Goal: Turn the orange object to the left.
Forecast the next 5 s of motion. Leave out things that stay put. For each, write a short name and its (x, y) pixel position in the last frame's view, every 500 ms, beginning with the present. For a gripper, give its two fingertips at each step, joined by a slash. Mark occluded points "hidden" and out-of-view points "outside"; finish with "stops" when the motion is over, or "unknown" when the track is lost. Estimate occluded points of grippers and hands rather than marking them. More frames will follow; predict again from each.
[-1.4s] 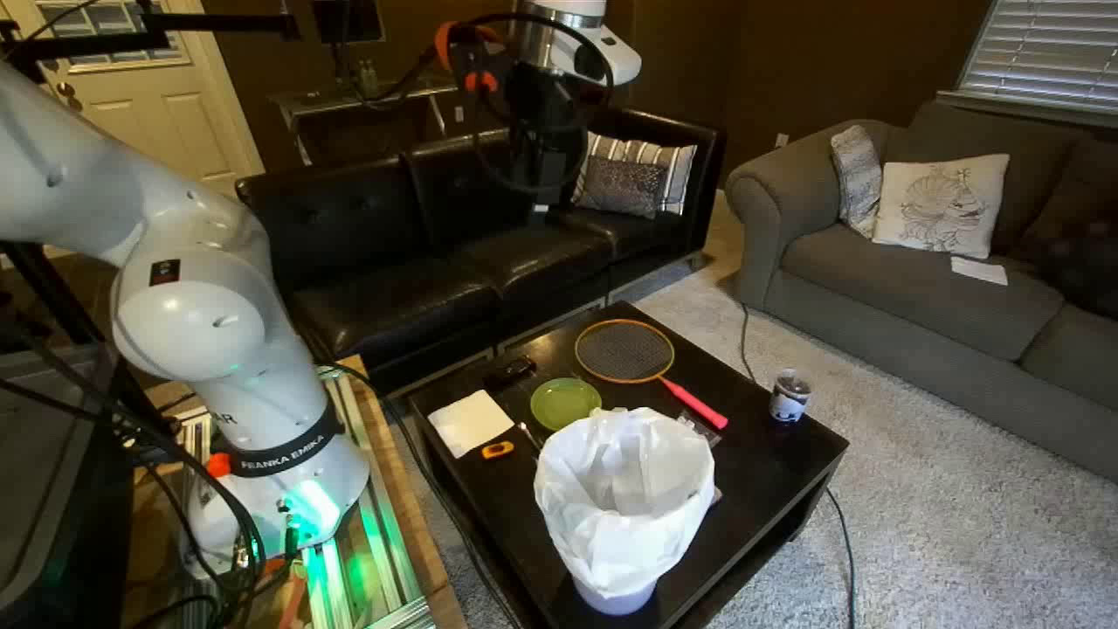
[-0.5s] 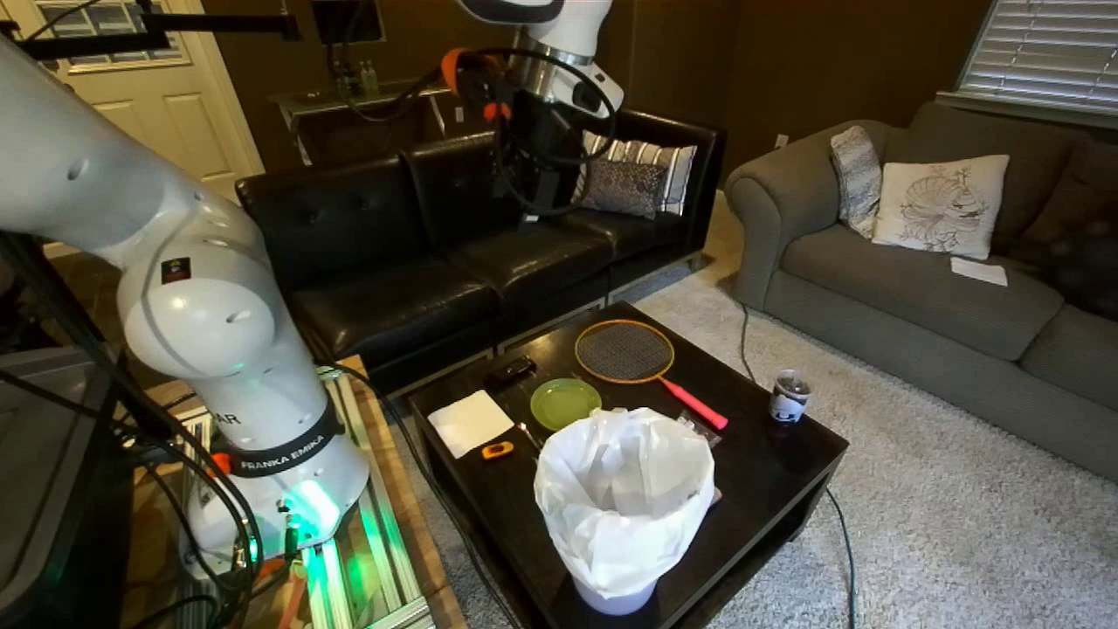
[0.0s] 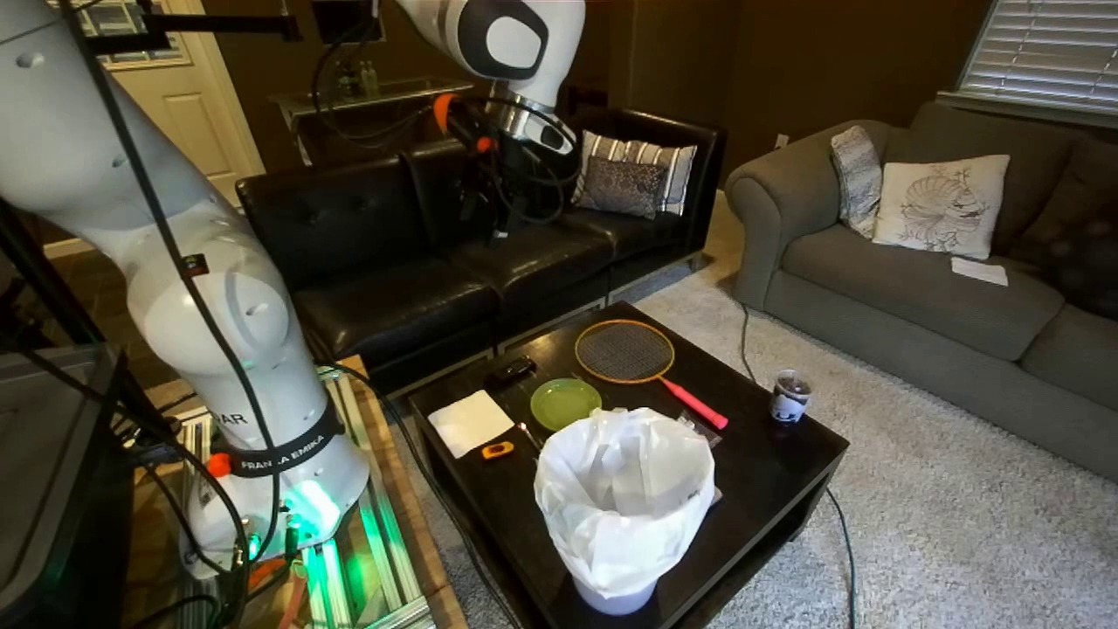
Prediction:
gripper: (494, 248)/(469, 221) (491, 265)/(463, 243) (495, 283)/(467, 260) (485, 290)/(457, 268) (459, 311)/(425, 295) (470, 336)/(436, 322) (479, 366)/(446, 349) (480, 367)/(447, 350) (474, 371)/(442, 354) (467, 387)/(438, 368) (477, 406)/(451, 388)

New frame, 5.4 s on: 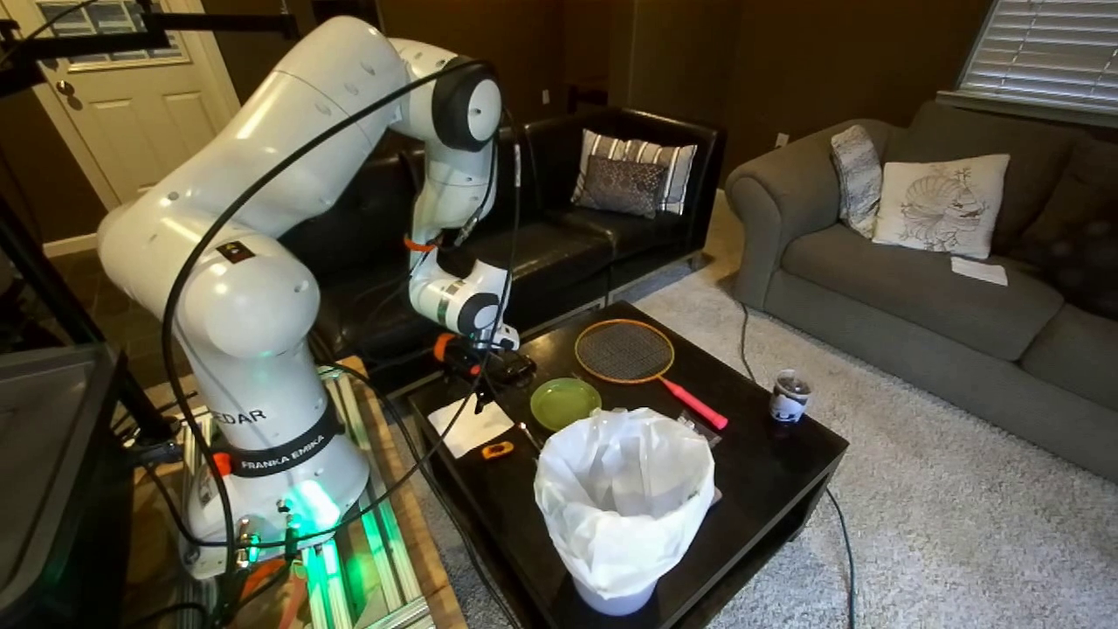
gripper: (480, 412)/(453, 394) (483, 418)/(458, 399) (487, 429)/(465, 408) (492, 440)/(471, 418) (496, 447)/(477, 424) (498, 454)/(481, 430) (501, 456)/(486, 431) (501, 458)/(488, 433) (501, 458)/(491, 436) (498, 457)/(493, 447) (498, 456)/(494, 447)

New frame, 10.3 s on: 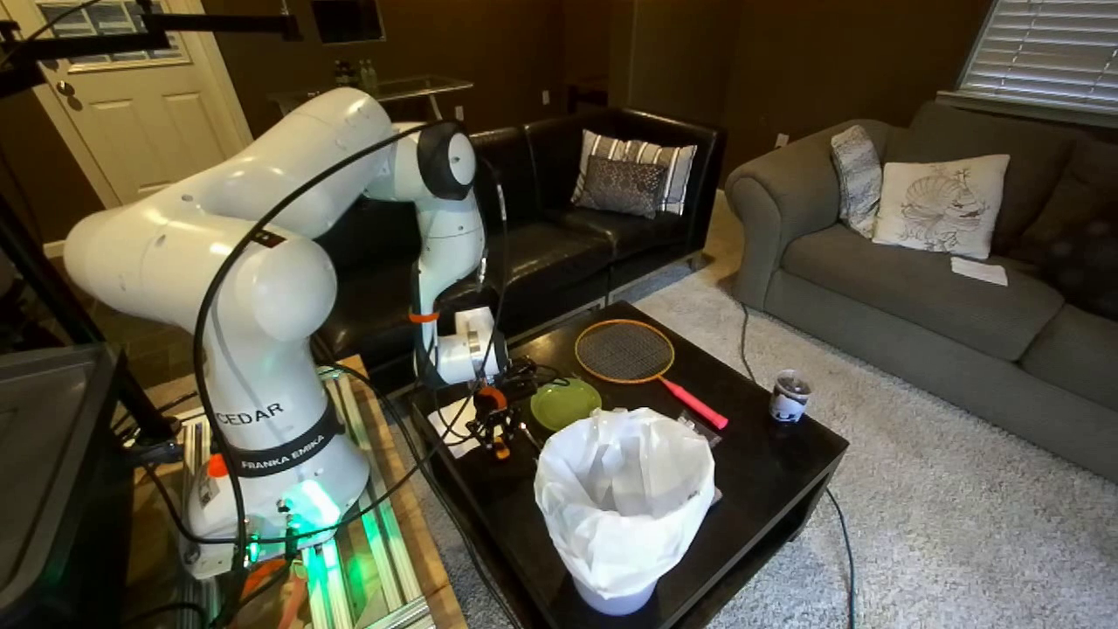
gripper: (510, 448)/(497, 454) (518, 441)/(490, 454) (515, 436)/(481, 448) (500, 432)/(462, 431) (495, 425)/(459, 417) (483, 424)/(451, 408) (477, 419)/(449, 402) (483, 411)/(457, 396) (486, 405)/(461, 391) stops

